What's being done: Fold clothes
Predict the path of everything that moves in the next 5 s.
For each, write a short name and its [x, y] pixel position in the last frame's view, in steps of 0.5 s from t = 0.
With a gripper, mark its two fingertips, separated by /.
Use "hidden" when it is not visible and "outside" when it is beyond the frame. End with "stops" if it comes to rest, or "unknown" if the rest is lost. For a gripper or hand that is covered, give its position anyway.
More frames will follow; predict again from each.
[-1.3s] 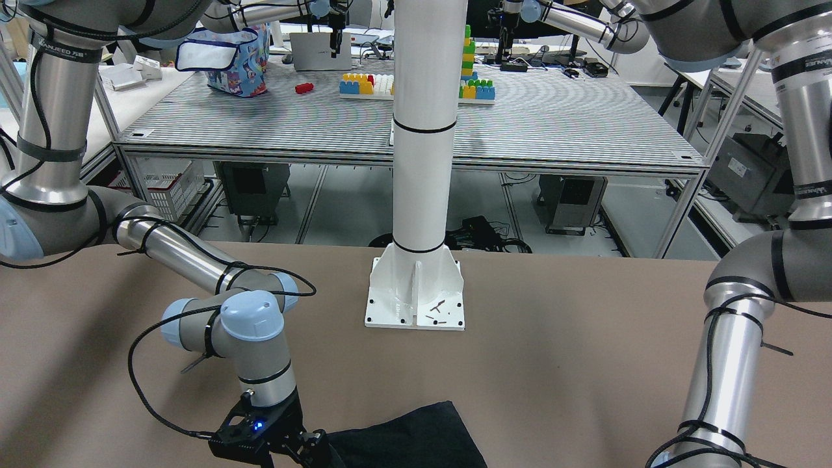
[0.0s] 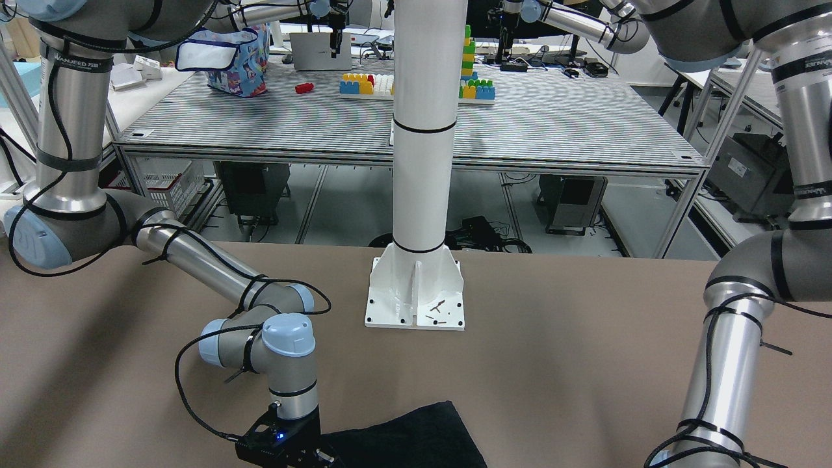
black garment: [408, 446] [408, 440] [408, 434] stops
left gripper: [313, 467]/[331, 467] [325, 452]/[340, 451] [336, 437]/[348, 434] [348, 421]/[356, 417] [331, 422]/[352, 415] [313, 425]/[349, 413] [328, 414]/[365, 402] [342, 403]/[375, 393] [351, 395]/[378, 386] [354, 388]/[374, 382] [348, 385]/[363, 382]

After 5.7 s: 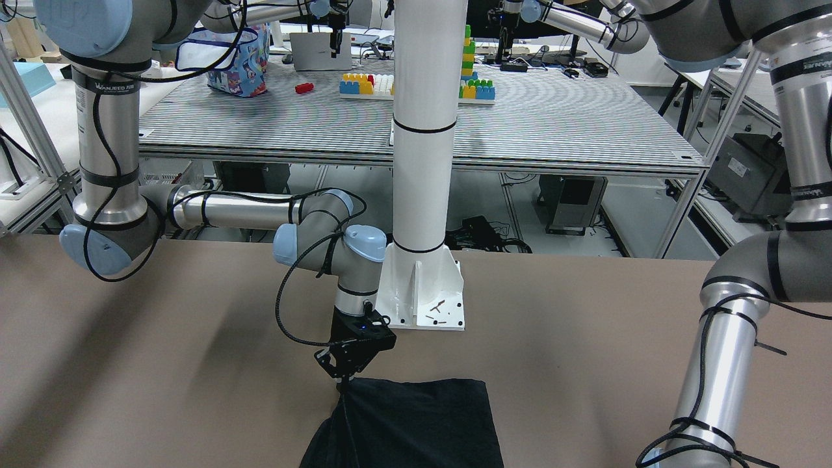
black garment: [408, 428] [399, 424] [391, 420] stops
left gripper: [341, 381]/[347, 381] [328, 386]/[355, 383] [316, 395]/[362, 389] [308, 433]/[360, 426] [303, 453]/[356, 447] [294, 459]/[348, 454] [286, 464]/[339, 462] [278, 467]/[331, 467] outside outside outside

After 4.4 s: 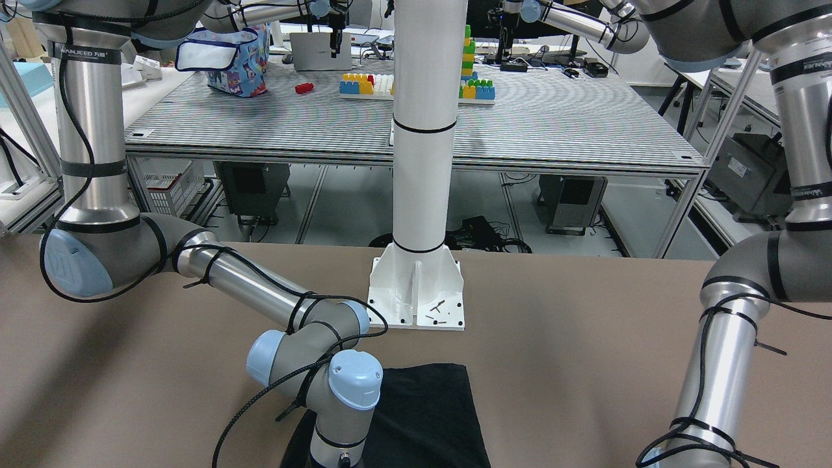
left gripper: outside outside outside [259, 461]/[302, 461] [282, 444]/[317, 445] [299, 429]/[328, 430] [298, 421]/[327, 421] [291, 423]/[322, 423] stops
right gripper: outside outside outside outside outside [513, 403]/[549, 403] [468, 364]/[499, 366] [456, 368]/[480, 377] [458, 369]/[478, 378] [458, 369]/[474, 377] [458, 369]/[470, 375]

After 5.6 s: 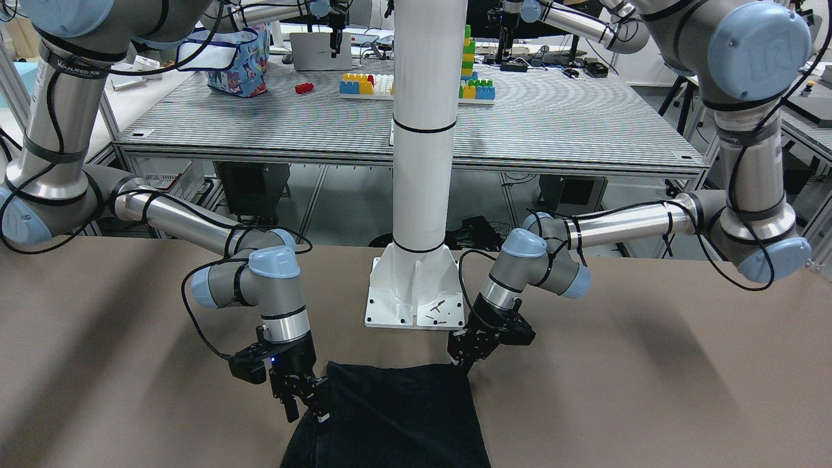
black garment: [391, 420] [391, 420] [391, 420] [391, 420] [391, 420] [390, 417] [389, 415] [389, 407] [388, 405] [378, 433] [363, 455]
left gripper: [291, 423]/[322, 423] [296, 410]/[328, 412] [301, 398]/[333, 402] [311, 393]/[335, 396] [322, 390]/[335, 391] [327, 377]/[337, 378] [331, 363]/[338, 363] [326, 355]/[333, 355] [318, 360]/[325, 360] [304, 412]/[312, 412] [308, 467]/[316, 467]
right gripper: [458, 369]/[465, 373] [459, 370]/[465, 373] [460, 372]/[464, 373] [460, 372]/[464, 373] [460, 372]/[464, 373] [458, 366]/[463, 367] [457, 360]/[462, 361] [459, 347]/[464, 349] [464, 352]/[469, 354] [478, 431]/[485, 432] [481, 467]/[490, 467]

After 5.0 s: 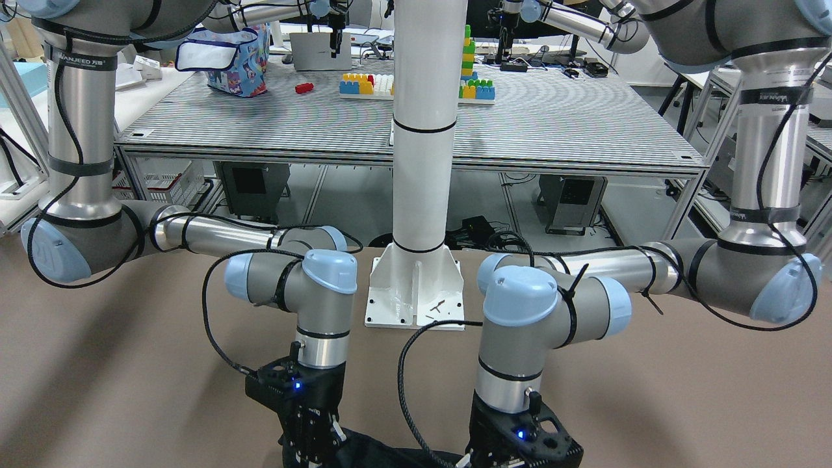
black garment: [363, 455] hidden hidden hidden hidden hidden hidden hidden [279, 465] stops
left gripper: [308, 467]/[316, 467] [303, 467]/[311, 467] [297, 467]/[306, 467] [292, 467]/[301, 467] [290, 467]/[311, 467] outside outside outside outside outside outside

